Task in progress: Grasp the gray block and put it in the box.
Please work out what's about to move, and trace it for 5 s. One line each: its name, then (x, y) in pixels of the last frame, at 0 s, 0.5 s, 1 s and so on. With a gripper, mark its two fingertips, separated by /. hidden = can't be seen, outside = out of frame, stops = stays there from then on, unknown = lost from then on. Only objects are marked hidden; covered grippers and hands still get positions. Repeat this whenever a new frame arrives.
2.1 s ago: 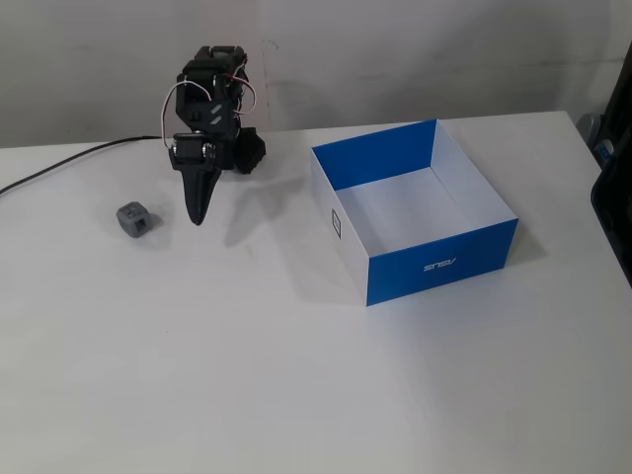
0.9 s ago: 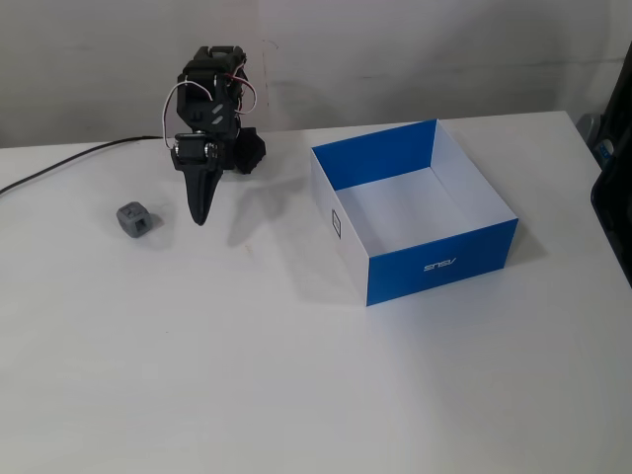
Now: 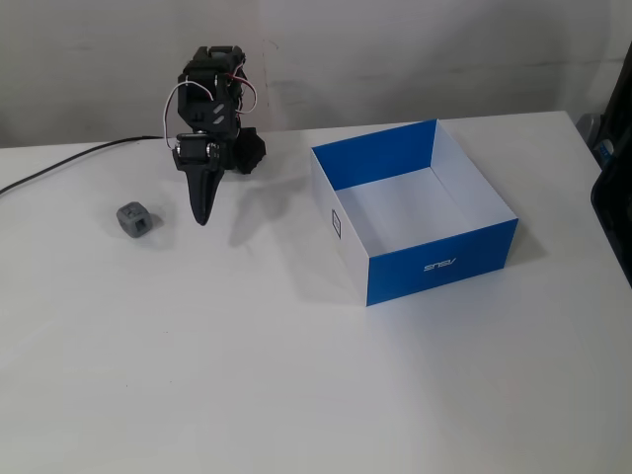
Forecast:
black gripper: (201, 224)/(204, 224) (189, 223)/(193, 224) (172, 219)/(179, 221) (152, 196)/(174, 199) (131, 178)/(169, 187) (101, 174)/(149, 186) (104, 189)/(160, 197) (107, 205)/(162, 210) (91, 197)/(145, 207) (84, 192)/(139, 206) (81, 191)/(137, 207)

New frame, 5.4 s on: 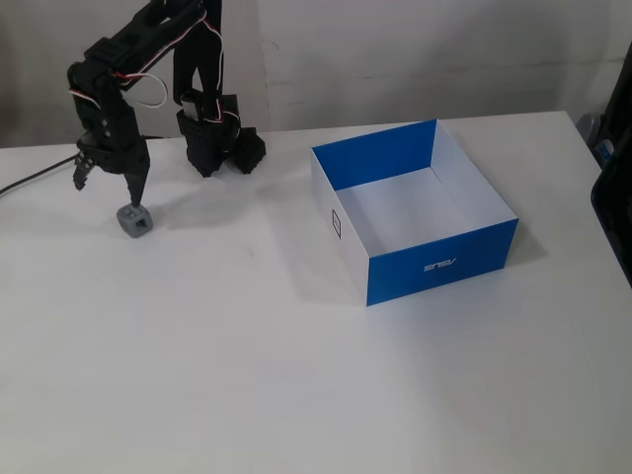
gray block: (134, 219) (134, 219) (134, 219) (134, 219) (134, 219) (134, 219) (132, 216) (127, 212) (123, 208) (121, 204) (121, 200)
black gripper: (79, 190)/(135, 207) (80, 195)/(135, 214) (81, 196)/(134, 215) (84, 196)/(136, 216) (81, 204)/(135, 223) (81, 207)/(135, 226) (83, 200)/(132, 219) (92, 200)/(131, 215) (101, 200)/(130, 211) (105, 197)/(130, 207) (105, 194)/(132, 203)

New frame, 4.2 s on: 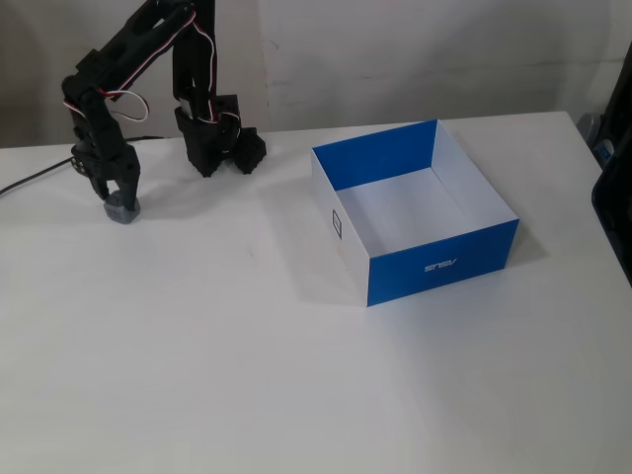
gray block: (121, 206) (121, 202) (121, 198) (125, 195) (143, 196) (193, 186) (262, 164) (330, 143) (368, 152) (413, 183) (430, 189)
black gripper: (105, 199)/(129, 209) (105, 196)/(131, 205) (105, 192)/(132, 202) (108, 190)/(138, 197) (123, 192)/(159, 192) (177, 184)/(210, 178) (254, 166)/(272, 155) (327, 140)/(334, 133) (369, 149)/(375, 142) (390, 147)/(404, 144) (384, 152)/(390, 150)

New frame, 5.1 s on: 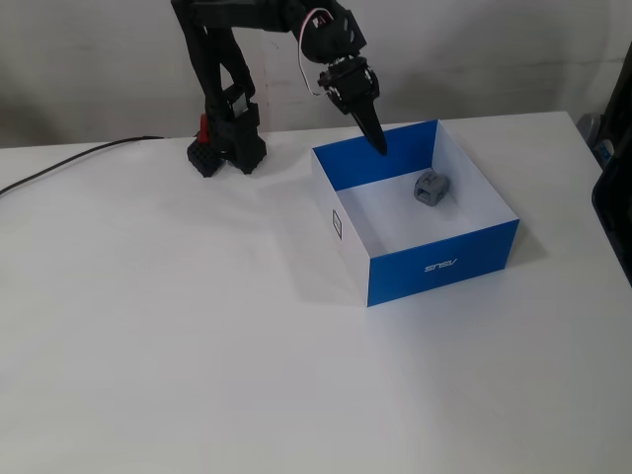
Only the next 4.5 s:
black gripper: (383, 154)/(386, 152) (341, 141)/(344, 139) (312, 159)/(315, 157) (284, 176)/(287, 175) (263, 192)/(266, 191) (255, 205)/(258, 204) (248, 218)/(250, 218) (244, 221)/(246, 221) stops

